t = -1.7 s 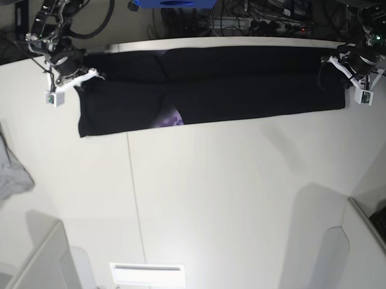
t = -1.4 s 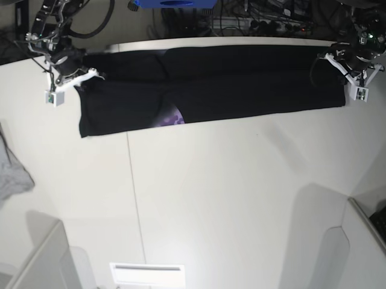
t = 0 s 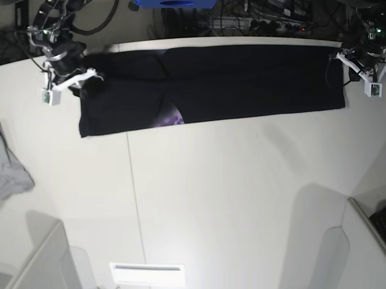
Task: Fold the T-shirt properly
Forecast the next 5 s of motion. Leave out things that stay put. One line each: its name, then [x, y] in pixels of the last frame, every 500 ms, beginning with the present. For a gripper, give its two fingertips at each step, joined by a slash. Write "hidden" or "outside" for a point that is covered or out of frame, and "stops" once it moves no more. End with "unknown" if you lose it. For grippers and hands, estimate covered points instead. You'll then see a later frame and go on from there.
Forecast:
black T-shirt with orange and purple print: [209, 85] [209, 85] [207, 94] [203, 112] [202, 117] [201, 119] [201, 119] [201, 119] [202, 119] [207, 117] [211, 115]
robot's left gripper: [351, 81]/[351, 81] [335, 80]/[335, 80] [332, 90]/[332, 90] [329, 112]/[329, 112] [321, 122]/[321, 122] [350, 132]/[350, 132] [365, 112]/[343, 112] [337, 111]/[312, 112] [333, 121]/[309, 123] [316, 122]/[314, 122] [328, 118]/[326, 117]
robot's right gripper: [86, 102]/[79, 100] [95, 109]/[95, 109] [96, 111]/[96, 111] [90, 128]/[90, 128] [86, 141]/[86, 141] [78, 160]/[78, 160] [99, 155]/[99, 155] [106, 150]/[106, 150] [107, 148]/[107, 148] stops

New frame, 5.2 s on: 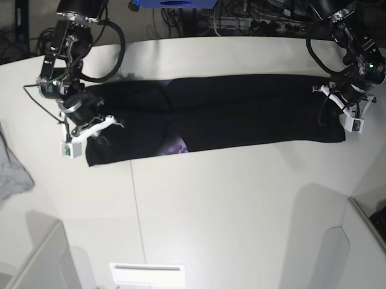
black T-shirt with orange and purple print: [212, 114] [195, 115] [188, 116] [184, 116] [180, 116] [178, 116] [175, 116] stops
robot's left gripper: [328, 116]/[326, 116] [288, 119]/[286, 118] [255, 119]/[252, 118] [243, 123]/[241, 122] [220, 124]/[217, 123] [214, 126]/[212, 125] [200, 122]/[198, 121] [200, 122]/[198, 121] [201, 122]/[197, 120] [196, 130]/[180, 120] [174, 127]/[157, 117]

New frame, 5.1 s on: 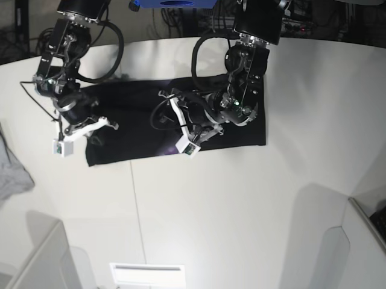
robot's left gripper: [172, 128]/[156, 118] [201, 140]/[201, 140] [193, 126]/[193, 126] [167, 130]/[167, 130] [225, 133]/[225, 133] [296, 110]/[296, 110] [283, 101]/[283, 101] [269, 111]/[269, 111] [261, 124]/[261, 124] [258, 126]/[258, 126] [245, 128]/[245, 128]
robot's right gripper: [99, 147]/[99, 147] [99, 146]/[99, 146] [98, 146]/[98, 146] [98, 146]/[98, 146] [89, 143]/[89, 143] [94, 141]/[75, 132] [96, 136]/[78, 129] [102, 133]/[85, 128] [109, 133]/[91, 129] [98, 125]/[94, 124] [97, 125]/[96, 124]

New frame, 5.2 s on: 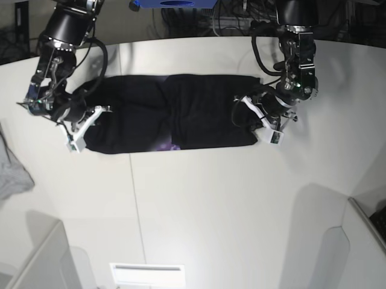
black T-shirt with orange and purple print: [170, 113] [177, 113] [182, 111] [178, 110] [174, 108] [176, 108] [178, 107] [179, 107] [179, 107] [178, 108] [169, 110]
robot's left gripper: [246, 129]/[246, 129] [245, 126]/[245, 126] [237, 121]/[237, 121] [216, 118]/[216, 118] [212, 118]/[212, 118] [213, 119]/[213, 119] [214, 118]/[214, 118] [225, 120]/[225, 120] [225, 114]/[225, 114] [210, 118]/[210, 118] [202, 125]/[202, 124]
robot's right gripper: [106, 125]/[104, 125] [123, 134]/[121, 134] [138, 135]/[135, 135] [146, 134]/[144, 134] [152, 130]/[150, 129] [157, 122]/[155, 121] [170, 124]/[168, 124] [169, 118]/[167, 118] [175, 117]/[173, 117] [164, 130]/[162, 130] [159, 128]/[158, 128]

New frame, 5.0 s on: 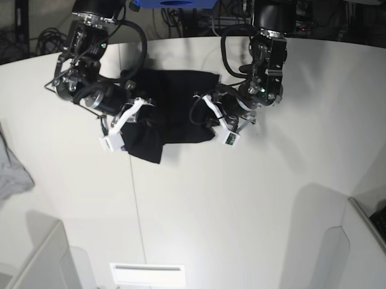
robot's left gripper: [202, 125]/[202, 124] [203, 124]/[203, 124] [219, 119]/[219, 119] [251, 99]/[251, 99] [280, 97]/[280, 97] [280, 97]/[280, 97] [280, 97]/[280, 97] [280, 97]/[280, 97] [306, 98]/[306, 98] [319, 93]/[318, 93] [318, 93]/[318, 93]
robot's right gripper: [159, 128]/[158, 128] [163, 129]/[162, 128] [169, 128]/[167, 127] [169, 127]/[167, 126] [177, 127]/[175, 127] [178, 122]/[176, 121] [182, 122]/[174, 117] [200, 121]/[191, 117] [236, 121]/[223, 121] [172, 149]/[171, 149] [184, 139]/[184, 139]

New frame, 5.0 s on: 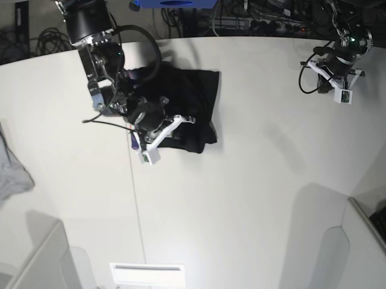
black T-shirt with orange and purple print: [174, 108] [176, 108] [177, 107] [177, 105] [177, 105] [177, 105] [177, 105] [177, 105] [180, 103] [183, 100] [184, 98]
robot's left gripper: [318, 93]/[318, 93] [320, 93]/[320, 93] [318, 94]/[318, 94] [303, 101]/[303, 101] [290, 118]/[276, 114] [248, 118]/[227, 111] [226, 114]/[205, 110] [217, 117]/[199, 115] [204, 114]/[201, 113] [213, 114]/[210, 113] [211, 113]/[208, 110]
robot's right gripper: [184, 139]/[184, 139] [214, 144]/[213, 144] [174, 105]/[173, 105] [206, 82]/[206, 82] [171, 106]/[170, 106] [155, 111]/[155, 111] [144, 112]/[144, 111] [142, 115]/[142, 115] [139, 116]/[139, 116] [103, 110]/[103, 110] [98, 102]/[98, 102]

